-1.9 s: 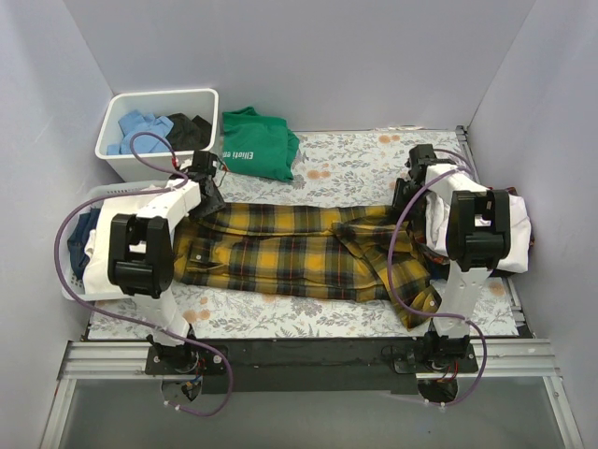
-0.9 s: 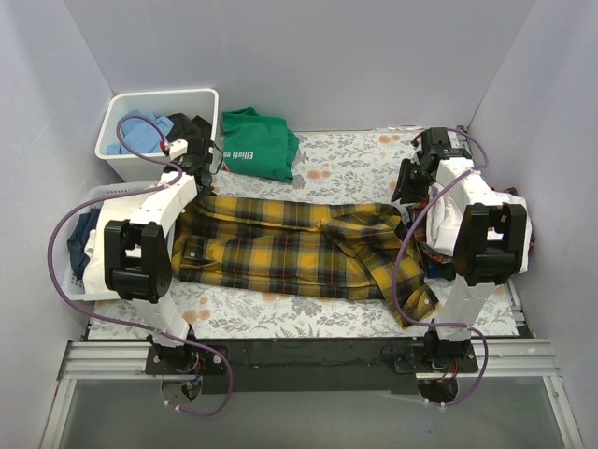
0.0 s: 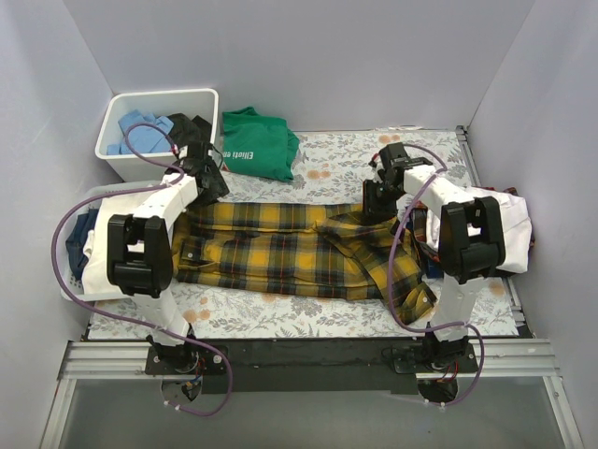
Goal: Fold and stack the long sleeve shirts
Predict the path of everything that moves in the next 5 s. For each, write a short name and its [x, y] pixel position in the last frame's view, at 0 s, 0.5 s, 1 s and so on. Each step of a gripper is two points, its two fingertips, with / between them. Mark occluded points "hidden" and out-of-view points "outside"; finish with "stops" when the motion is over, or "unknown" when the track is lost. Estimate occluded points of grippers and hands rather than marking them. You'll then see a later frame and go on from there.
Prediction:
yellow plaid long sleeve shirt: [303, 254] [301, 247] [301, 245] [301, 245] [301, 245] [301, 245] [300, 244] [296, 240] [299, 227] [297, 223] [297, 219]
robot's left gripper: [200, 205]/[221, 195] [257, 202]/[281, 198] [324, 217]/[347, 224] [373, 272]/[392, 290] [391, 284]/[409, 304] [393, 292]/[403, 302] [393, 277]/[395, 279] [352, 208]/[355, 209] [256, 142]/[260, 142] [230, 125]/[233, 124] [233, 103]/[236, 103]
robot's right gripper: [362, 222]/[371, 223] [364, 209]/[374, 210] [397, 173]/[409, 175] [437, 174]/[451, 180] [441, 174]/[455, 180] [440, 176]/[454, 183] [443, 176]/[457, 183] [433, 169]/[446, 176] [405, 182]/[416, 187] [374, 202]/[386, 205] [371, 193]/[382, 196]

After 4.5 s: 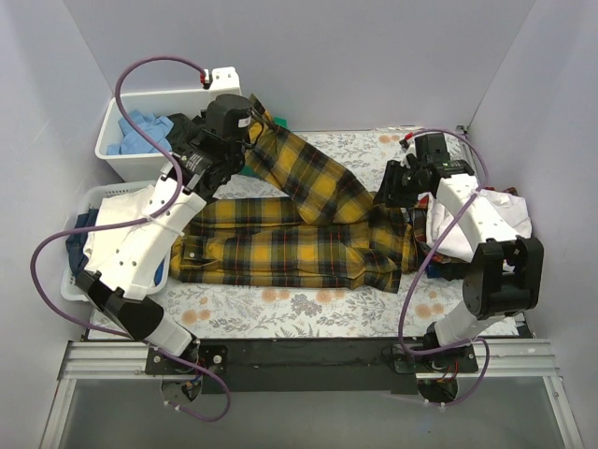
yellow plaid long sleeve shirt: [297, 224] [297, 219] [297, 222] [296, 231] [296, 236] [296, 236] [296, 236] [296, 236] [296, 236] [296, 236] [294, 231]
robot's left gripper: [231, 129]/[235, 129] [232, 104]/[236, 104] [232, 85]/[237, 84] [236, 90]/[242, 89] [231, 146]/[256, 144] [237, 179]/[263, 176] [248, 195]/[274, 194] [260, 199]/[282, 199] [260, 201]/[270, 202] [258, 184]/[260, 185] [223, 142]/[226, 142]
robot's right gripper: [375, 201]/[386, 204] [371, 194]/[382, 197] [363, 181]/[373, 184] [362, 174]/[372, 177] [334, 189]/[344, 189] [337, 224]/[347, 225] [338, 225]/[348, 226] [339, 224]/[348, 225] [339, 224]/[349, 225] [340, 224]/[349, 225] [349, 221]/[359, 222]

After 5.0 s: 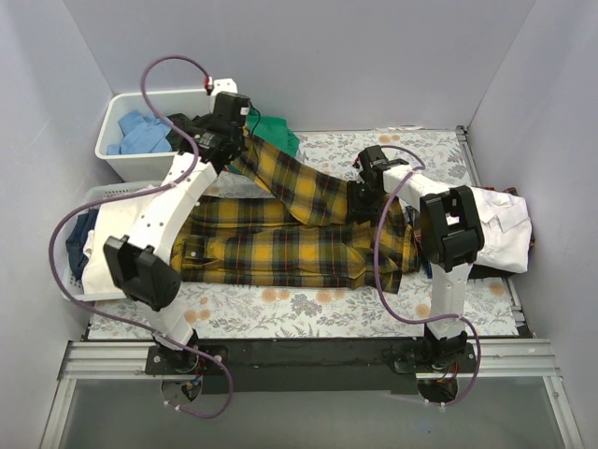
robot's left gripper: [227, 144]/[230, 143] [215, 157]/[218, 156] [217, 154]/[220, 154] [214, 144]/[217, 144] [214, 144]/[217, 144] [210, 147]/[214, 147] [199, 199]/[202, 199] [188, 206]/[190, 205] [183, 224]/[199, 219] [181, 220]/[199, 214] [187, 199]/[207, 191]
robot's right gripper: [348, 221]/[358, 222] [344, 206]/[355, 207] [331, 202]/[343, 203] [331, 211]/[345, 207] [333, 213]/[345, 208] [328, 218]/[328, 218] [336, 226]/[336, 226] [334, 226]/[337, 225] [343, 190]/[353, 189] [357, 182]/[366, 182] [364, 209]/[372, 210]

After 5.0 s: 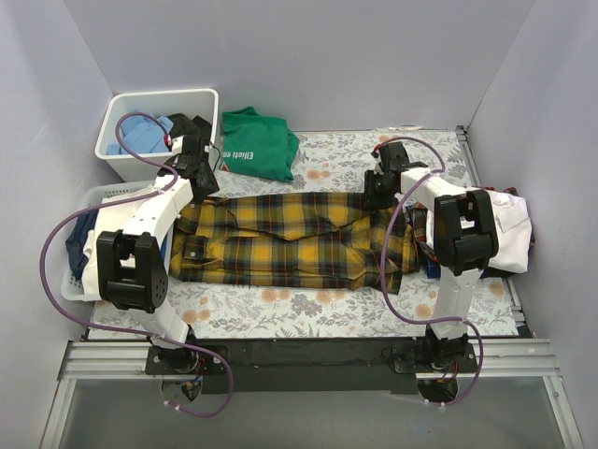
robot's left gripper: [186, 199]/[206, 191] [198, 198]/[218, 190] [235, 211]/[253, 207] [229, 224]/[246, 220] [212, 222]/[227, 216] [211, 222]/[231, 214] [211, 223]/[232, 215] [210, 222]/[231, 215] [205, 227]/[225, 220] [201, 228]/[224, 221] [199, 222]/[223, 213]
robot's right gripper: [363, 207]/[372, 208] [366, 220]/[374, 221] [367, 199]/[376, 200] [367, 205]/[375, 207] [377, 218]/[384, 220] [369, 201]/[379, 204] [359, 207]/[366, 210] [365, 204]/[365, 204] [369, 234]/[369, 234] [369, 232]/[369, 232] [371, 202]/[378, 204]

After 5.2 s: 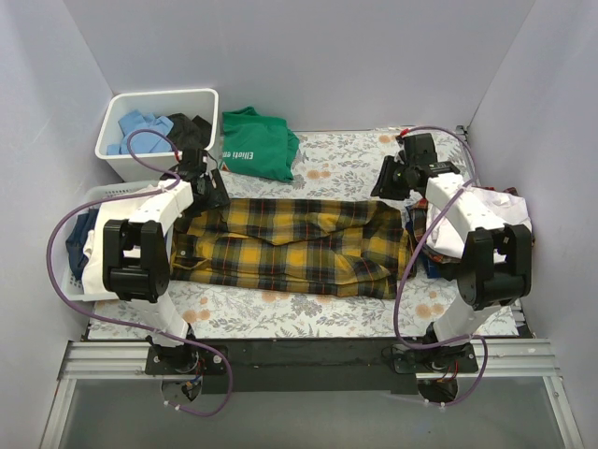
robot's left gripper: [200, 214]/[224, 205] [209, 213]/[232, 203] [207, 218]/[230, 209] [214, 207]/[239, 199] [251, 249]/[278, 245] [247, 258]/[274, 254] [245, 256]/[273, 252] [289, 206]/[317, 213] [311, 214]/[335, 225] [313, 193]/[340, 199] [301, 206]/[328, 212]
robot's right gripper: [372, 194]/[379, 196] [358, 209]/[364, 211] [373, 208]/[378, 210] [366, 180]/[373, 181] [376, 272]/[383, 272] [377, 283]/[384, 284] [395, 261]/[401, 262] [397, 224]/[405, 225] [400, 222]/[409, 224] [395, 229]/[403, 231] [386, 237]/[393, 239]

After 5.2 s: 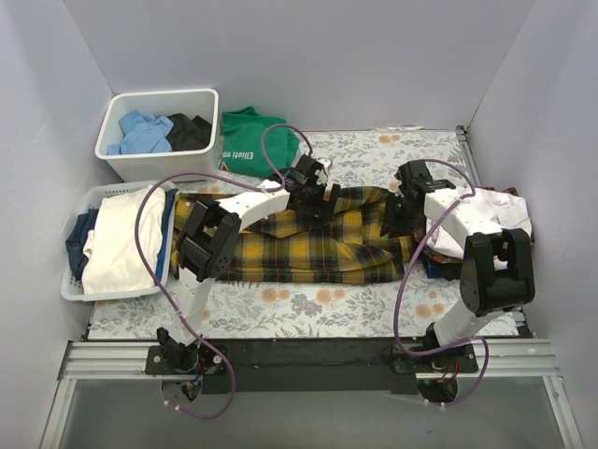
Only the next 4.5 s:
yellow plaid long sleeve shirt: [292, 236] [293, 237] [293, 238] [293, 239] [293, 239] [293, 239] [286, 221] [282, 210] stops
robot's left gripper: [305, 210]/[332, 217] [300, 206]/[328, 213] [269, 196]/[299, 196] [240, 214]/[268, 210] [240, 192]/[270, 188] [238, 186]/[269, 182] [237, 183]/[268, 180] [237, 182]/[268, 178] [219, 185]/[251, 176] [191, 188]/[222, 173]
robot's right gripper: [382, 234]/[389, 235] [363, 188]/[370, 190] [363, 202]/[367, 203] [372, 209]/[372, 209] [380, 195]/[392, 198] [377, 235]/[389, 238] [354, 187]/[365, 190] [363, 175]/[375, 177] [282, 201]/[293, 196] [255, 238]/[265, 233]

